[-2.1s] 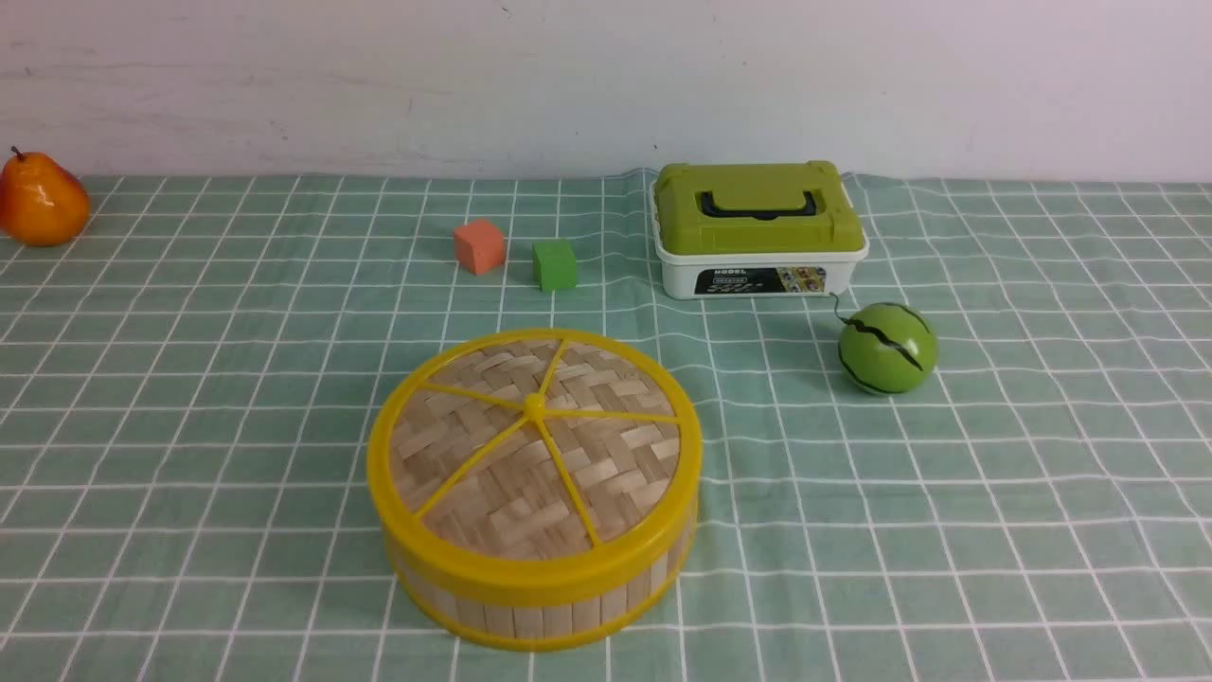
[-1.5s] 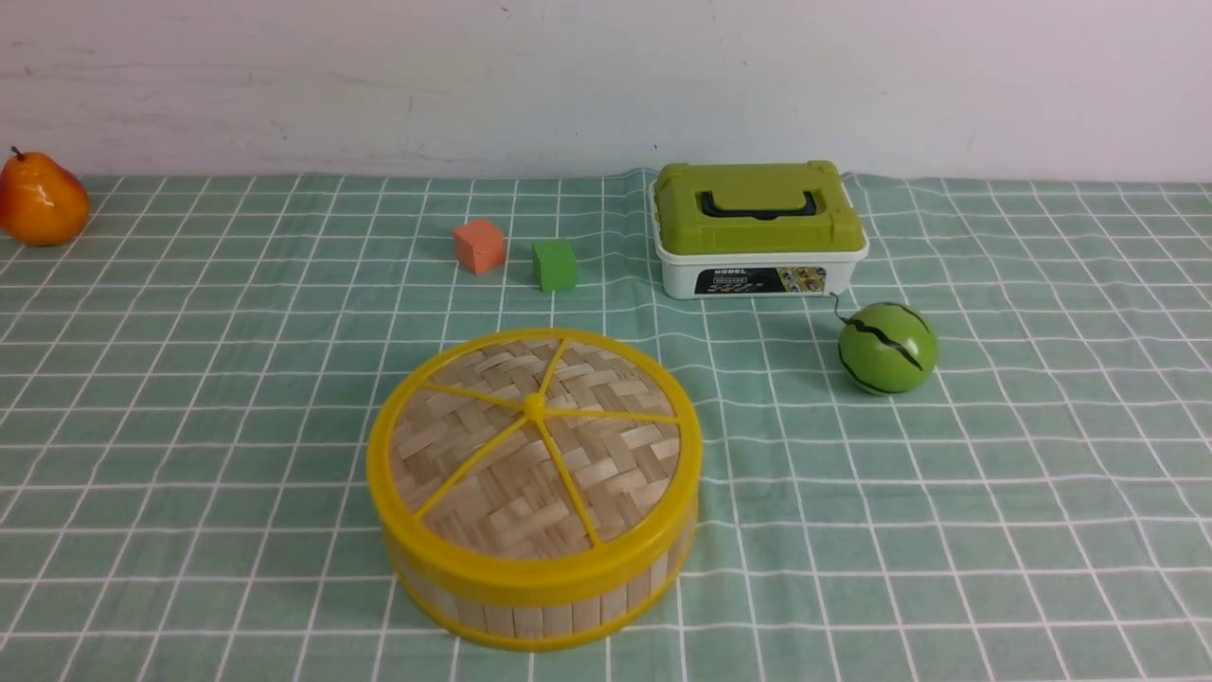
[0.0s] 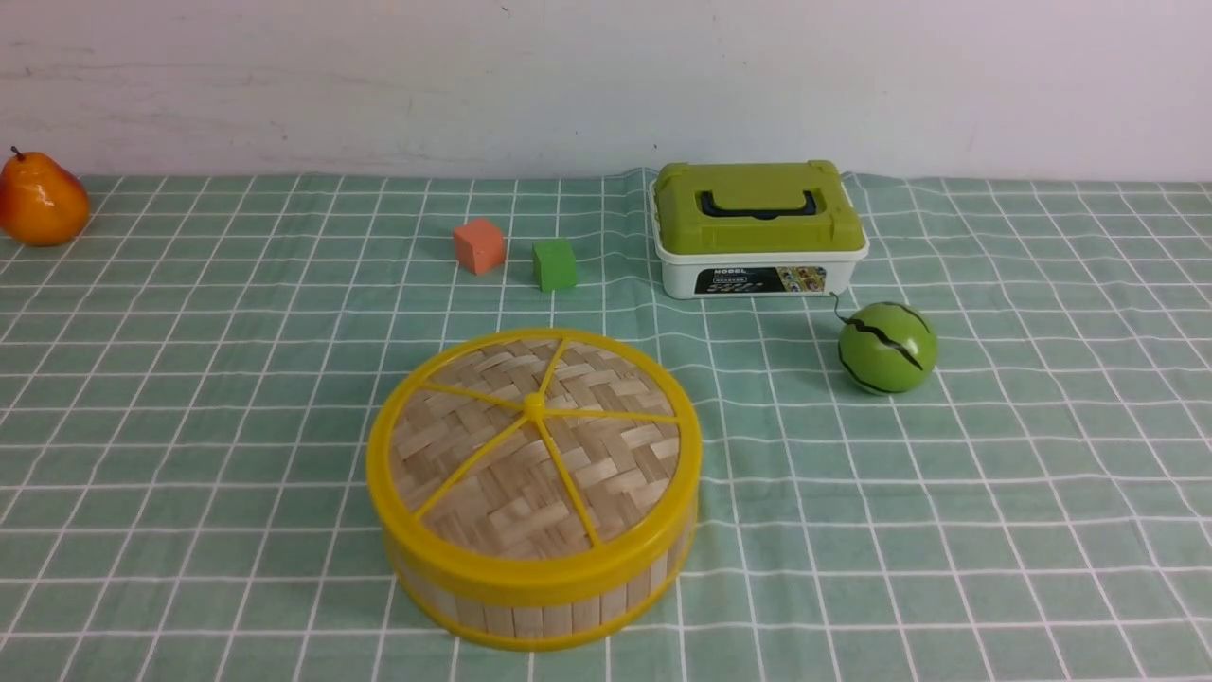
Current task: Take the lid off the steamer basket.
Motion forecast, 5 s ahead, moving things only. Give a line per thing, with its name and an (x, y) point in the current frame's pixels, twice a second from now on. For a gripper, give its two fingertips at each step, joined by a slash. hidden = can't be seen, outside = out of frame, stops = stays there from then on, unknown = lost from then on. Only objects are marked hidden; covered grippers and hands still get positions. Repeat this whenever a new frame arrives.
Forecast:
yellow-rimmed woven steamer lid: (536, 457) (536, 457) (536, 457) (536, 457) (536, 457) (536, 457) (536, 457) (536, 457) (574, 393) (638, 286) (1057, 438)
robot's right gripper: outside outside outside outside (1001, 354)/(1002, 352) (638, 351)/(644, 345) (497, 389)/(545, 350) (513, 415)/(539, 392) (518, 408)/(530, 398) (604, 237)/(616, 226) (1030, 364)/(1045, 355)

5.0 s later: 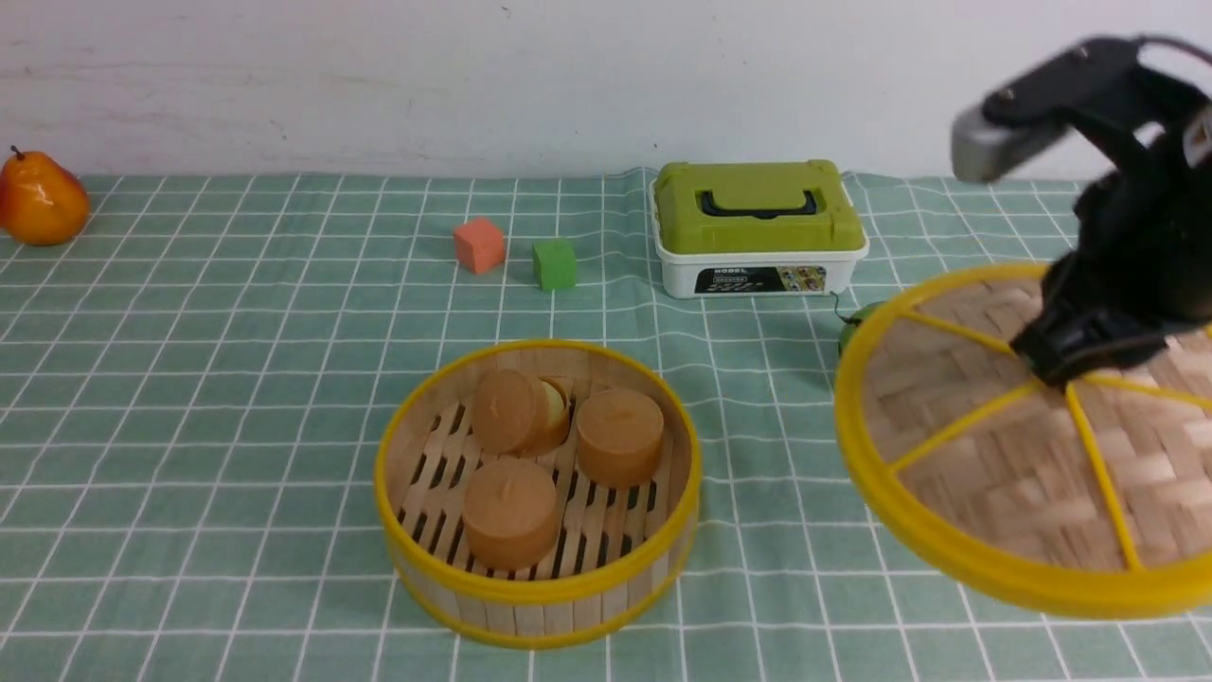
yellow-rimmed woven steamer lid: (1057, 438) (949, 504) (931, 532) stops
robot's right gripper: (1030, 364)/(1045, 355) (928, 450)/(941, 445) (901, 473)/(951, 453) (1138, 304)/(1143, 302) outside outside outside outside outside stops

